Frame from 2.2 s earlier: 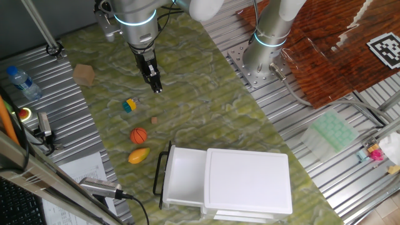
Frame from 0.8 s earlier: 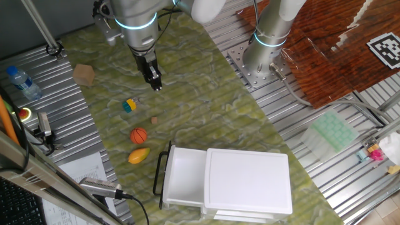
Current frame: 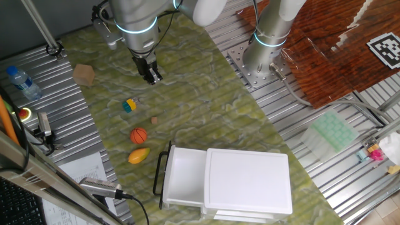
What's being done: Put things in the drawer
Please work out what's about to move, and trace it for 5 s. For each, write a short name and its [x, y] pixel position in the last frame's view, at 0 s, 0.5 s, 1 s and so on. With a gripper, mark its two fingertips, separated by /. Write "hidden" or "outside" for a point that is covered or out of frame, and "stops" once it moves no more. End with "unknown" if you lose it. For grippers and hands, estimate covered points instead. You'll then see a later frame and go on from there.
gripper: [150, 83]/[150, 82] [149, 83]/[149, 83] [145, 85]/[145, 85] [140, 89]/[140, 89] [133, 100]/[133, 100] [132, 112]/[132, 112] [131, 122]/[131, 122] [131, 127]/[128, 124] [134, 132]/[125, 124] [141, 139]/[123, 122] [142, 141]/[126, 126]

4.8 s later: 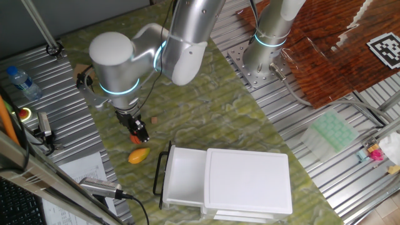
gripper: [142, 140]/[125, 123] [142, 140]/[128, 127] [142, 140]/[128, 127] [143, 140]/[129, 127] [144, 141]/[130, 128] [142, 140]/[132, 130] [141, 140]/[132, 131] [138, 139]/[129, 130] [137, 136]/[128, 126] [144, 135]/[135, 124] [151, 132]/[142, 121]

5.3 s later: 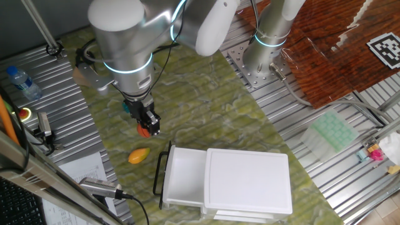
small orange basketball: [146, 129] [145, 129] [146, 131] [147, 135] [149, 139] [153, 150] [164, 156] [173, 160] [179, 165] [181, 167] [181, 168]
gripper: [151, 132]/[141, 122] [151, 131]/[141, 122] [152, 131]/[141, 121] [152, 131]/[139, 123] [156, 142]/[142, 134] [159, 152]/[147, 142] [170, 161]/[159, 150] [180, 166]/[169, 154] [185, 170]/[175, 158] stops

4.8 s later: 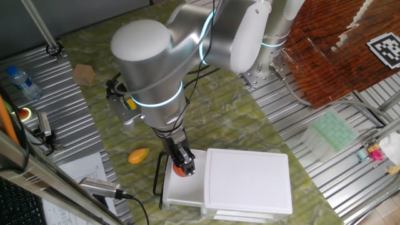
small orange basketball: [182, 167] [182, 168] [182, 168] [183, 176] [184, 189] [184, 192] [182, 191] stops
gripper: [187, 171]/[178, 159] [187, 171]/[178, 160] [187, 171]/[178, 160] [189, 173]/[176, 157] [191, 173]/[174, 155] [187, 171]/[175, 156] [171, 154]/[167, 150] [150, 150]/[150, 150] [145, 152]/[145, 152] [153, 161]/[153, 161] [154, 160]/[154, 160]

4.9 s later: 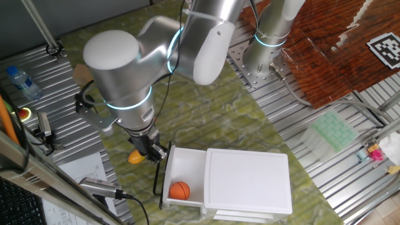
small orange basketball: [179, 191] [179, 191] [179, 191] [179, 191] [179, 191] [179, 191] [179, 193] [179, 195] [179, 198] [182, 200] [184, 202]
white drawer with black handle: [184, 176] [184, 176] [184, 176] [184, 176] [184, 176] [184, 176] [184, 179] [185, 181] [186, 184] [188, 186] [190, 188]
white plastic drawer cabinet: [247, 184] [247, 184] [247, 184] [247, 184] [247, 184] [247, 184] [248, 190] [248, 195] [249, 201] [250, 204] [251, 205]
gripper: [154, 160]/[154, 160] [153, 161]/[150, 159] [156, 160]/[150, 158] [161, 159]/[155, 157] [161, 161]/[155, 159] [162, 162]/[157, 160] [163, 163]/[161, 162] [163, 162]/[162, 161] [164, 162]/[163, 162] [168, 165]/[167, 165] [171, 167]/[170, 166]

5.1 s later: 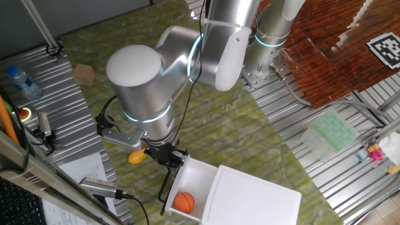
gripper: [172, 167]/[171, 166] [174, 167]/[173, 167] [174, 168]/[172, 167] [178, 166]/[170, 164] [170, 158]/[158, 155] [157, 155]/[154, 154] [157, 160]/[157, 160] [167, 168]/[167, 168] [169, 169]/[169, 169] [172, 168]/[172, 168] [174, 170]/[174, 170]

